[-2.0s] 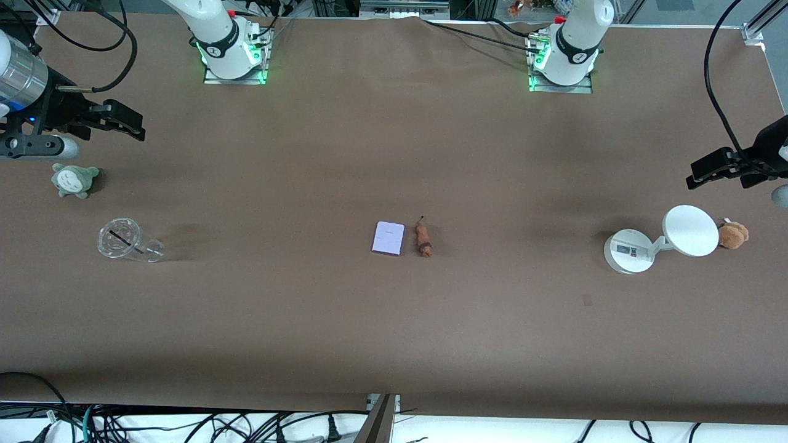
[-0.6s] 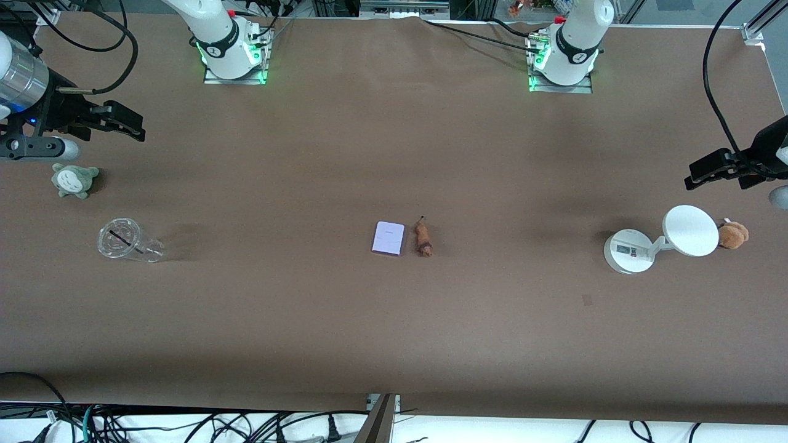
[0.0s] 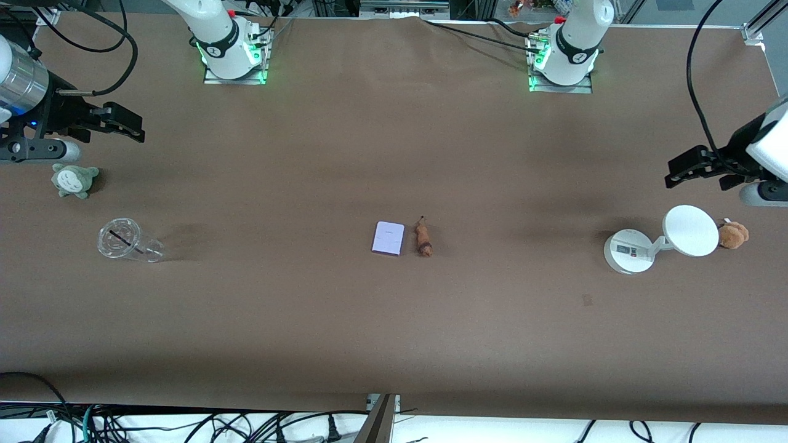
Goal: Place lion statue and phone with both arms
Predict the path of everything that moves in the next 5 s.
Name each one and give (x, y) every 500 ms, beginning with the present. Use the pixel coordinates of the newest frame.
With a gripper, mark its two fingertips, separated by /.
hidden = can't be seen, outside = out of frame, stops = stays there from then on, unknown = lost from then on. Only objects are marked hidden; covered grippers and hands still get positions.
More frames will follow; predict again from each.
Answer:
robot's left gripper: (669, 183)/(720, 184) (659, 177)/(711, 180) (647, 176)/(698, 181) (627, 174)/(675, 179) (567, 199)/(610, 194) (477, 223)/(513, 215) (422, 236)/(454, 224) (410, 246)/(440, 235) (414, 249)/(430, 244) (419, 251)/(432, 248) (512, 264)/(527, 262)
robot's right gripper: (92, 139)/(141, 139) (89, 140)/(139, 139) (85, 147)/(133, 147) (94, 154)/(141, 154) (98, 157)/(144, 158) (104, 162)/(149, 162) (111, 170)/(156, 171) (132, 191)/(175, 191) (202, 212)/(242, 210) (277, 215)/(314, 216) (311, 217)/(345, 220)

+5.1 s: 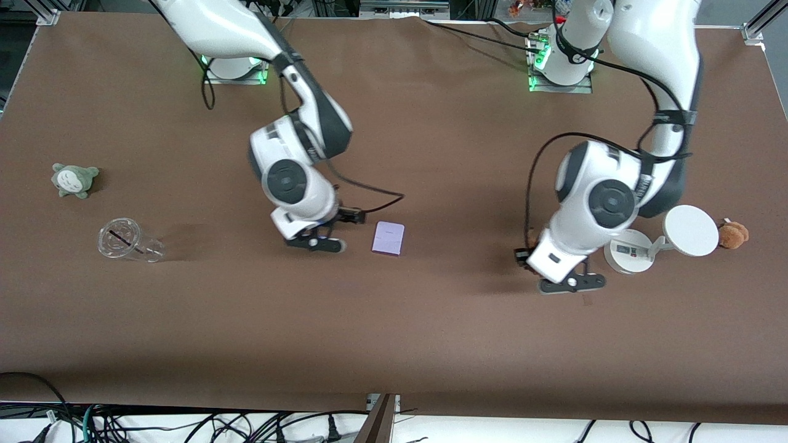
lavender folded phone: (388, 237) (388, 237) (388, 237) (388, 237) (388, 237) (388, 237) (388, 237) (387, 239) (359, 252) (288, 266) (241, 266)
robot's left gripper: (526, 265)/(540, 264) (576, 267)/(590, 268) (575, 264)/(589, 265) (572, 262)/(585, 262) (568, 261)/(594, 262) (565, 242)/(598, 243) (575, 228)/(611, 231) (623, 188)/(668, 192) (673, 154)/(727, 155) (683, 141)/(737, 141) (693, 140)/(743, 139)
robot's right gripper: (323, 215)/(357, 220) (367, 208)/(398, 215) (377, 209)/(407, 215) (373, 214)/(404, 220) (377, 222)/(408, 227) (375, 229)/(406, 234) (374, 231)/(404, 236) (376, 233)/(402, 238) (347, 245)/(375, 248) (271, 262)/(300, 262) (220, 264)/(249, 263)

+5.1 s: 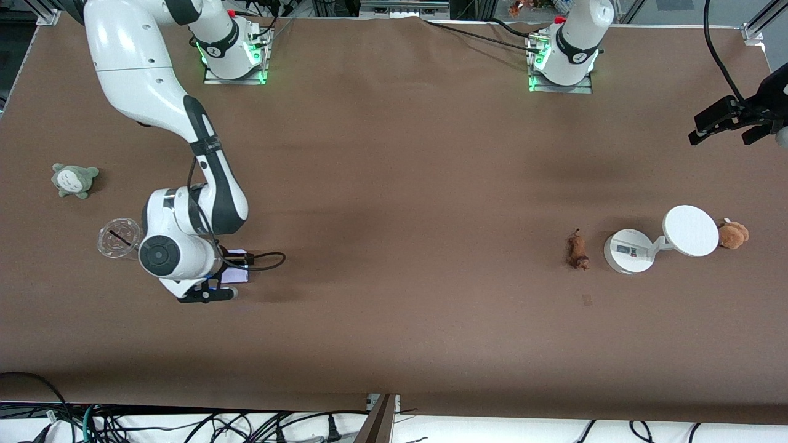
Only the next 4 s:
lavender folded phone: (235, 266) (206, 256) (201, 255) stops
robot's left gripper: (692, 140)/(742, 140) (688, 146)/(737, 145) (687, 157)/(736, 156) (692, 157)/(742, 156) stops
robot's right gripper: (216, 263)/(245, 261) (188, 251)/(217, 251) (186, 250)/(214, 251) (184, 250)/(213, 251) (163, 252)/(200, 251) (124, 217)/(167, 215) (100, 162)/(148, 157) (81, 139)/(134, 133) (81, 134)/(132, 129)

